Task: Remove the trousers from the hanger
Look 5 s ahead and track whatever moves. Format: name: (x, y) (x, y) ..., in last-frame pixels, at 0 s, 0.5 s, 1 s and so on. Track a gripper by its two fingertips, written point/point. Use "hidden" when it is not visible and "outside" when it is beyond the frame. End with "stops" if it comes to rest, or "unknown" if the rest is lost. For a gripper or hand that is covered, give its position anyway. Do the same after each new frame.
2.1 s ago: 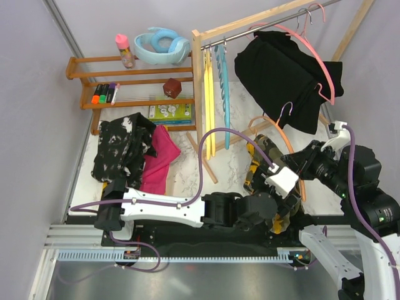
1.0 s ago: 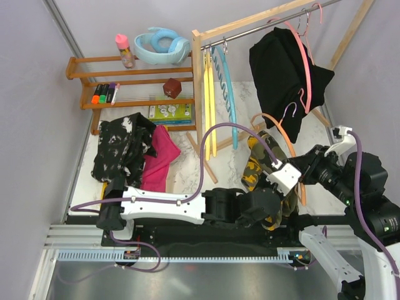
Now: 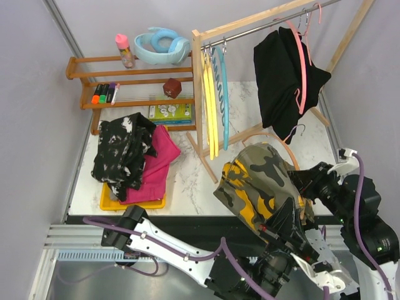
camouflage trousers: (262, 189) (269, 188) (250, 170) (255, 169) (264, 177) (270, 200) (275, 217) (267, 223) (249, 228) (244, 229) (242, 228)
orange hanger: (284, 167) (286, 160) (261, 139) (266, 137) (276, 139) hidden hidden (281, 226) (262, 227) (257, 227) (257, 226)
blue hanger: (222, 95) (224, 93) (230, 64) (263, 98) (251, 102) (251, 104) stops
black trousers on pink hanger: (288, 81) (290, 83) (289, 79) (296, 81) (292, 81) (297, 81) (297, 81) (286, 82) (287, 80) (282, 80) (289, 79)
robot's left gripper: (296, 201)/(296, 201) (260, 185)/(260, 185) (281, 185)/(281, 185) (284, 184)/(284, 184) (265, 176)/(265, 176) (300, 184)/(300, 184) (302, 206)/(302, 206) (279, 200)/(279, 200) (247, 204)/(247, 204) (233, 196)/(233, 196) (231, 198)/(231, 198)
robot's right gripper: (289, 172)/(291, 172) (296, 171)/(298, 171) (283, 168)/(284, 168) (292, 164)/(293, 164) (310, 161)/(312, 160) (342, 181)/(343, 181) (343, 172)/(343, 172) (287, 181)/(294, 182) (275, 194)/(291, 200) (268, 193)/(283, 200) (266, 199)/(270, 201)

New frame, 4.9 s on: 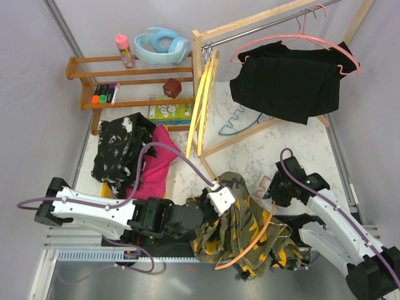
camouflage trousers: (242, 228) (242, 227) (255, 222) (252, 233) (250, 245) (251, 254) (251, 257) (246, 236) (247, 213) (222, 183) (175, 202)
orange hanger: (256, 227) (259, 215) (276, 211) (277, 217) (277, 227) (277, 235) (279, 234) (272, 219) (261, 210) (258, 205) (257, 204)
robot's left gripper: (231, 198)/(231, 198) (230, 206)/(230, 206) (238, 207)/(249, 233) (240, 193)/(256, 222) (231, 197)/(236, 227) (248, 213)/(242, 242) (249, 238)/(246, 245) (239, 212)/(239, 212) (246, 194)/(246, 194) (204, 147)/(204, 147) (168, 179)/(168, 179)
robot's right gripper: (265, 198)/(272, 202) (273, 188)/(273, 189) (289, 184)/(289, 184) (283, 189)/(283, 189) (279, 201)/(279, 201) (280, 209)/(280, 209) (281, 209)/(281, 209) (279, 185)/(279, 185) (275, 183)/(275, 183) (276, 182)/(276, 182) (275, 180)/(276, 180)

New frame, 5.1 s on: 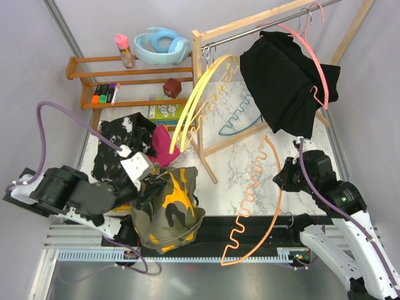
camouflage trousers: (167, 206) (169, 194) (161, 166) (151, 141) (144, 147) (136, 153) (131, 155) (130, 154) stops
pair of yellow hangers: (201, 96) (211, 101) (219, 94) (218, 89) (218, 92) (219, 95) (218, 98) (217, 99) (218, 97) (220, 93) (219, 90)
robot's left gripper: (166, 180)/(166, 180) (163, 165)/(163, 165) (146, 119)/(146, 119) (134, 101)/(134, 101) (122, 87)/(122, 87) (97, 137)/(97, 137) (90, 151)/(107, 137) (88, 125)/(107, 112) (156, 141)/(163, 150) (199, 178)/(206, 191) (229, 213)/(237, 230)

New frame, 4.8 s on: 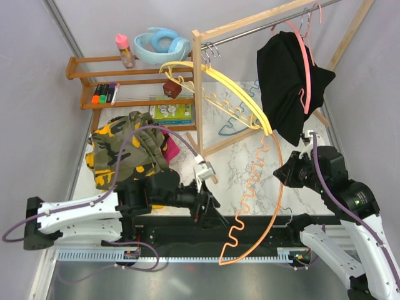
orange hanger: (258, 201) (259, 199) (258, 191) (255, 192) (255, 189) (246, 198) (227, 219) (217, 222) (209, 219) (209, 223) (228, 211)
robot's left gripper: (220, 205)/(228, 222) (235, 224)/(244, 241) (222, 191)/(238, 216) (252, 209)/(256, 234) (251, 211)/(251, 211) (243, 217)/(243, 219) (207, 235)/(207, 238) (198, 239)/(198, 240) (198, 230)/(198, 231) (200, 227)/(200, 229) (186, 184)/(196, 199)
robot's right gripper: (276, 172)/(276, 172) (277, 172)/(278, 172) (281, 171)/(281, 171) (278, 177)/(278, 177) (279, 176)/(280, 176) (265, 175)/(285, 178) (280, 178)/(299, 164) (266, 212)/(262, 181) (265, 217)/(255, 188) (259, 209)/(256, 203) (262, 199)/(262, 199)

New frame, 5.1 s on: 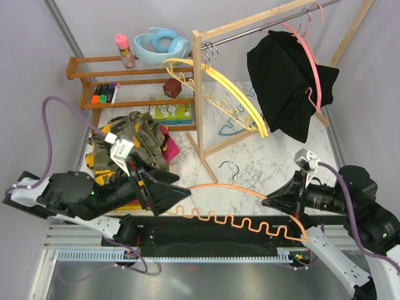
orange hanger: (231, 207) (272, 172) (270, 115) (257, 87) (250, 80) (247, 79) (245, 80) stops
robot's left gripper: (181, 178)/(192, 191) (195, 174)/(218, 192) (188, 177)/(209, 194) (192, 183)/(212, 200) (193, 185)/(213, 202) (204, 193)/(225, 212) (205, 190)/(223, 204) (212, 195)/(229, 208) (215, 200)/(231, 213) (221, 194)/(232, 201) (200, 188)/(209, 194)
robot's right gripper: (263, 198)/(263, 198) (291, 172)/(291, 172) (290, 118)/(290, 118) (271, 91)/(271, 91) (265, 83)/(265, 83) (259, 85)/(261, 84) (259, 89)/(277, 85) (309, 92)/(336, 96) (295, 113)/(314, 116) (268, 157)/(275, 159) (238, 136)/(244, 138)

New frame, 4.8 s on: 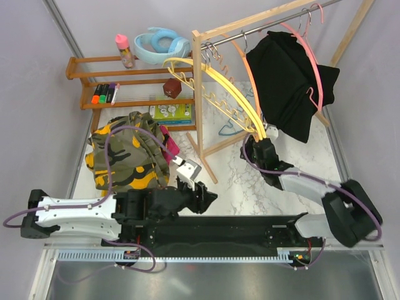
blue hanger: (250, 106) (250, 106) (250, 106) (250, 106) (247, 105) (246, 101) (247, 100) (254, 128) (256, 156) (259, 178) (264, 195)
black trousers on pink hanger: (291, 82) (291, 82) (291, 82) (292, 81) (291, 80) (291, 80) (293, 80) (302, 91) (292, 78) (288, 73) (299, 87)
robot's left gripper: (207, 188)/(217, 194) (193, 188)/(202, 194) (192, 188)/(201, 195) (192, 188)/(200, 195) (189, 187)/(198, 194) (190, 187)/(199, 194) (193, 189)/(202, 196) (198, 194)/(212, 205) (202, 193)/(217, 205) (204, 194)/(220, 206) (222, 185)/(236, 192)
robot's right gripper: (243, 148)/(251, 150) (233, 118)/(241, 122) (229, 107)/(240, 112) (235, 110)/(246, 114) (233, 105)/(239, 108) (232, 102)/(236, 104) (233, 94)/(233, 94) (242, 133)/(242, 133) (241, 169)/(241, 169) (244, 184)/(244, 184) (249, 208)/(249, 208)

